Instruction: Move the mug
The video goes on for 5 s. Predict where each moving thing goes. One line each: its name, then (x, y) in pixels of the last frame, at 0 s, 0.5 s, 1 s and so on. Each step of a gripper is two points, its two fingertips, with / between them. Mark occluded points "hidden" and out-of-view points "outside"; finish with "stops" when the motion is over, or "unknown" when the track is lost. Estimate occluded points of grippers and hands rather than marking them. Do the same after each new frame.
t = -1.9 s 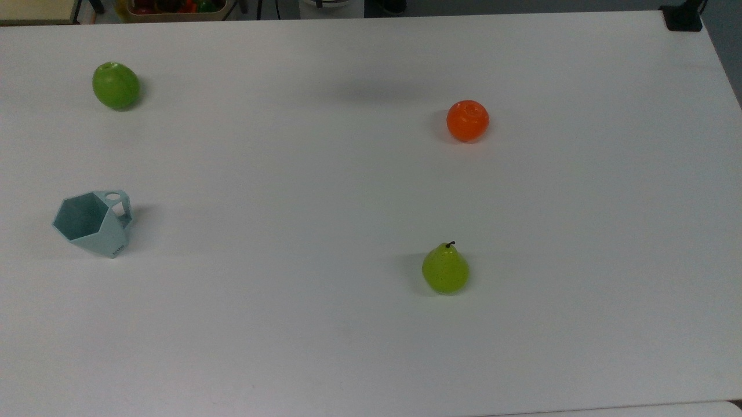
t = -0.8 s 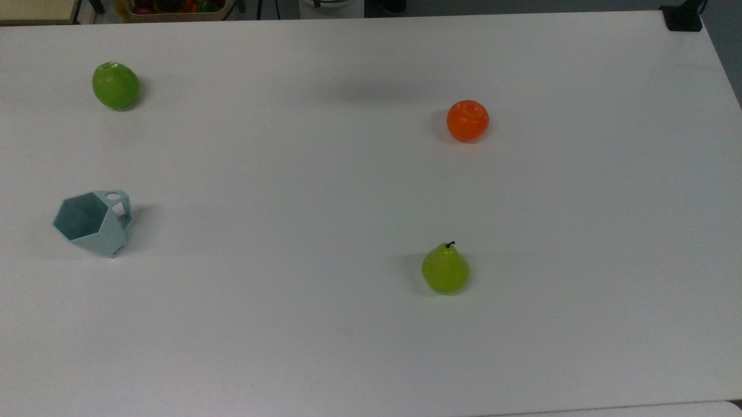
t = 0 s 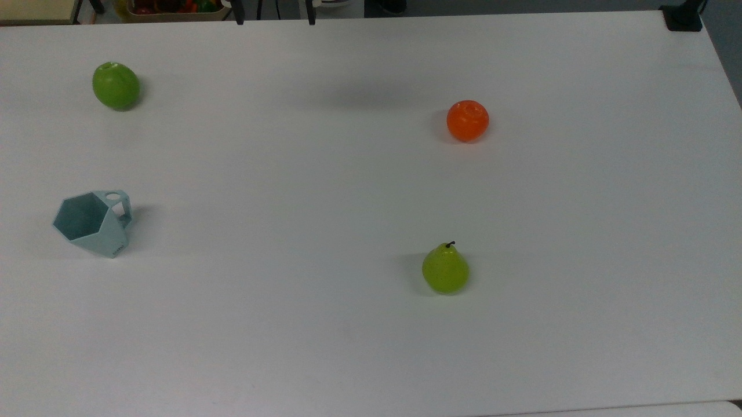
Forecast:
gripper: (237, 11)/(300, 11) (188, 62)/(237, 73) (144, 101)/(177, 121) (115, 143)/(142, 167) (112, 167)/(136, 191) (112, 186)/(136, 210) (113, 202)/(133, 222) (117, 207)/(134, 224) (122, 213)/(134, 225) (120, 215)/(128, 223) (119, 215)/(126, 222)

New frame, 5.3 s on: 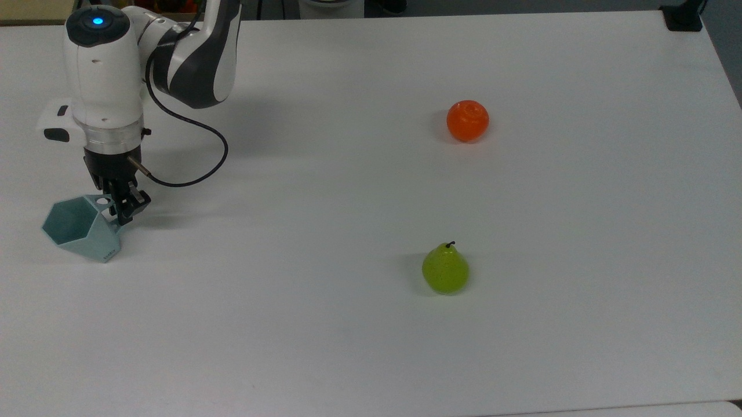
light blue hexagonal mug: (83, 228) (84, 223) (131, 179) (232, 94) (310, 67) (316, 85) (289, 107) (276, 122) stops
gripper: (118, 215)/(125, 223) (111, 213)/(119, 221) (165, 150)/(176, 156) (250, 53)/(265, 55) (312, 37)/(326, 37) (310, 71)/(322, 70) (287, 98)/(299, 97) (277, 110)/(289, 109) (276, 113)/(295, 113) (262, 99)/(309, 96) (246, 7)/(303, 5)

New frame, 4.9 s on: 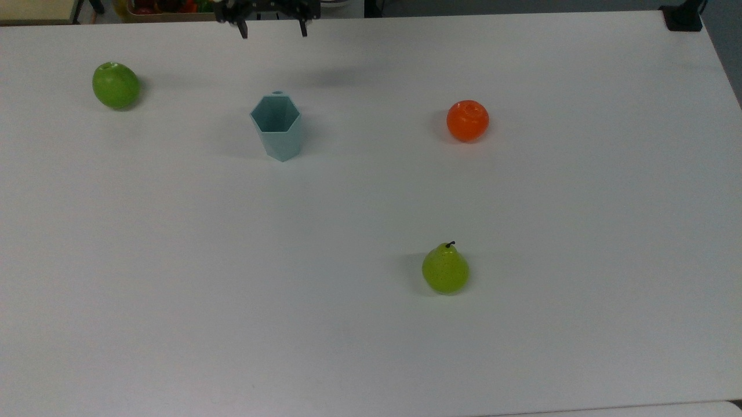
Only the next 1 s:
gripper: (247, 23)/(302, 20) outside outside

